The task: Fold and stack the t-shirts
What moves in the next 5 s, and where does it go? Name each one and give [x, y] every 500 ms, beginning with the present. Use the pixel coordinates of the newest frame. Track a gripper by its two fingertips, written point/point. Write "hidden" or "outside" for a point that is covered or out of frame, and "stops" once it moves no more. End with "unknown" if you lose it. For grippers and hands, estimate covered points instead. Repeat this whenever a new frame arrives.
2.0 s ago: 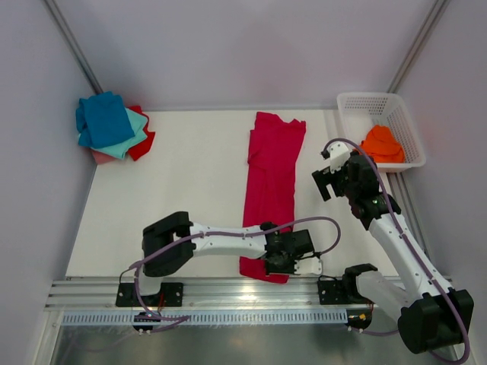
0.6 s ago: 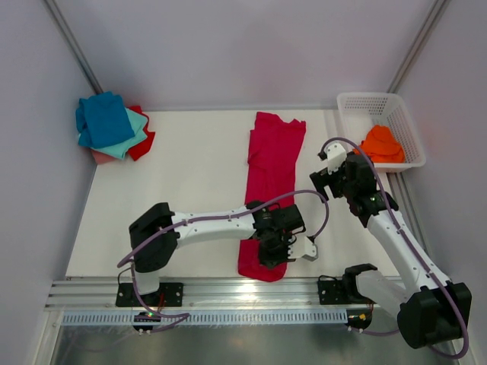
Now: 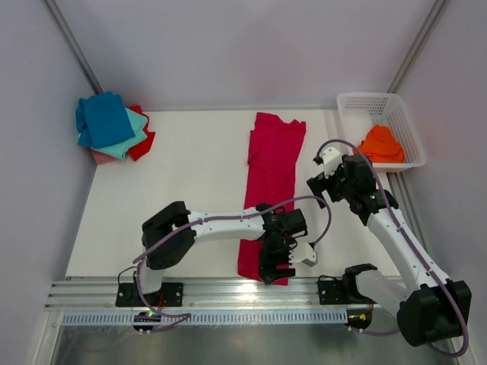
robot's left gripper: [270, 265]/[268, 284] [253, 227]/[255, 251] [230, 206]/[238, 211] [226, 210]/[237, 212] [192, 163]/[213, 170] [180, 182]/[190, 176] [187, 189]/[190, 188] [200, 200]/[200, 206] [201, 199]/[208, 211] [233, 222]/[238, 243] [260, 239]/[262, 263]
robot's right gripper: [315, 194]/[336, 178] [311, 213]/[327, 193] [307, 214]/[324, 196] [299, 208]/[316, 192] [346, 156]/[373, 161] [336, 176]/[350, 184] [310, 199]/[319, 195] [282, 220]/[288, 206] [278, 222]/[287, 205] [290, 204]/[307, 184] [316, 178]/[340, 166]

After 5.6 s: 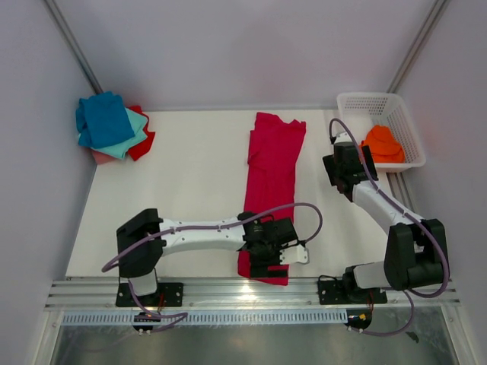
crimson t-shirt: [271, 198] [271, 198] [271, 198] [272, 198] [272, 198] [272, 198] [272, 197] [272, 196] [273, 182] [274, 173] [273, 168]
robot's left gripper: [261, 253]/[261, 278] [263, 267]/[262, 290] [267, 267]/[267, 288] [269, 269]/[269, 283] [268, 269]/[269, 285] [268, 267]/[270, 282] [268, 268]/[269, 280] [269, 271]/[269, 272] [274, 235]/[274, 235] [276, 208]/[276, 208] [274, 185]/[274, 186]
robot's right gripper: [343, 176]/[369, 169] [340, 178]/[366, 171] [339, 177]/[365, 170] [339, 174]/[366, 167] [339, 174]/[366, 167] [340, 172]/[367, 166] [341, 171]/[368, 165] [341, 170]/[368, 164] [341, 170]/[368, 164] [342, 170]/[369, 163] [341, 164]/[369, 158]

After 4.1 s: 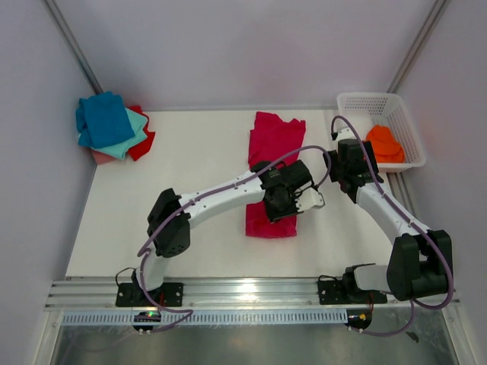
crimson t-shirt: [274, 175] [274, 172] [273, 166] [273, 162] [274, 158] stops
robot's left gripper: [276, 222]/[276, 222] [276, 201]/[276, 201] [273, 183]/[273, 183] [276, 167]/[276, 167] [272, 153]/[278, 175] [263, 143]/[274, 164] [243, 125]/[263, 143] [262, 174]/[273, 186] [261, 197]/[264, 202] [261, 199]/[262, 205] [258, 191]/[259, 201]
robot's right gripper: [341, 170]/[368, 164] [342, 169]/[370, 162] [340, 165]/[367, 158] [337, 165]/[364, 158] [336, 165]/[363, 158] [330, 166]/[357, 158] [307, 161]/[330, 149] [281, 168]/[295, 157] [273, 174]/[284, 165] [272, 188]/[281, 183] [275, 188]/[281, 184]

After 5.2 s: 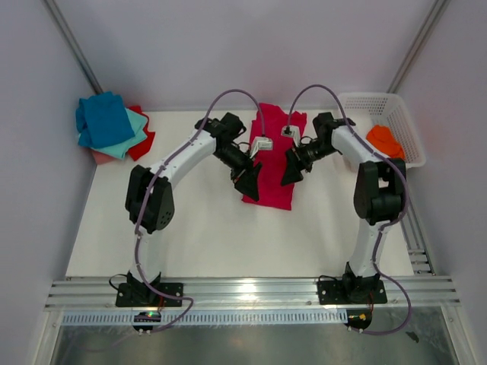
crimson t-shirt: [273, 157] [273, 157] [273, 157] [273, 157] [273, 157] [274, 158] [274, 170] [274, 184] [278, 187] [281, 188] [280, 183]
robot's left gripper: [256, 188]/[259, 200] [242, 178]/[253, 198] [255, 187]/[261, 212] [258, 189]/[263, 213] [265, 191]/[269, 215] [271, 203]/[272, 205] [269, 212]/[269, 212] [276, 221]/[276, 221] [288, 183]/[288, 183] [273, 180]/[273, 180] [272, 159]/[272, 159]
robot's right gripper: [281, 184]/[286, 175] [303, 178]/[321, 163] [317, 162]/[341, 152] [317, 163]/[341, 153] [317, 163]/[341, 153] [316, 163]/[340, 153] [319, 161]/[343, 152] [324, 152]/[350, 143] [330, 138]/[359, 129] [331, 141]/[359, 132] [326, 148]/[354, 139]

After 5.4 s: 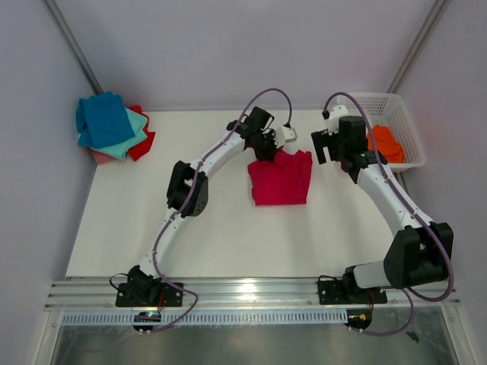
crimson t-shirt: [280, 179] [282, 173] [282, 169] [282, 167] [282, 167] [283, 168] [287, 169] [289, 169] [289, 168] [289, 167] [290, 172]
robot's left gripper: [273, 160]/[273, 160] [270, 139]/[278, 158] [265, 125]/[279, 143] [250, 99]/[271, 114] [206, 122]/[230, 136] [204, 129]/[227, 144] [206, 132]/[228, 147] [210, 138]/[230, 153] stops
robot's right gripper: [322, 152]/[348, 143] [317, 156]/[343, 147] [307, 164]/[331, 154] [295, 159]/[316, 147] [272, 142]/[291, 126] [275, 150]/[281, 144] [284, 146]/[286, 144] [300, 136]/[301, 135] [295, 145]/[297, 144] [271, 150]/[272, 149] [268, 158]/[269, 157]

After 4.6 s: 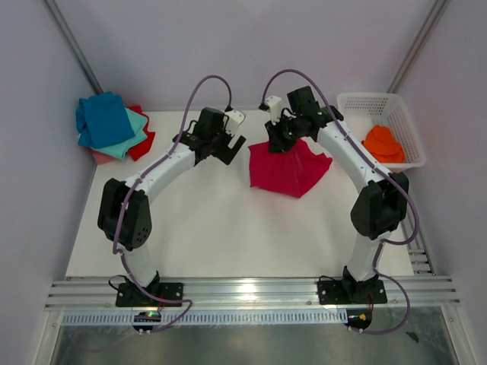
crimson t-shirt: [289, 167] [291, 174] [293, 179] [295, 180] [295, 177] stops
white plastic basket: [380, 131] [380, 131] [380, 131] [380, 131] [380, 131] [380, 131] [380, 131] [380, 131] [380, 131] [379, 127] [377, 121]
orange t-shirt: [380, 146] [380, 146] [380, 146] [380, 146] [380, 146] [380, 146] [380, 146] [380, 146] [380, 146] [384, 141] [390, 130]
robot's left gripper: [211, 139]/[231, 155] [211, 140]/[231, 155] [212, 142]/[232, 157] [213, 143]/[233, 158] [213, 148]/[232, 163] [217, 151]/[235, 165] [222, 154]/[240, 168] [241, 163]/[255, 175] [242, 175]/[254, 187] [237, 177]/[249, 190] [235, 178]/[247, 191]
robot's right gripper: [269, 151]/[270, 149] [270, 167]/[271, 166] [287, 165]/[288, 165] [294, 161]/[295, 161] [304, 154]/[305, 154] [302, 158]/[307, 157] [296, 162]/[313, 157] [306, 140]/[326, 128] [293, 162]/[306, 150] [290, 172]/[301, 165] [296, 171]/[296, 167]

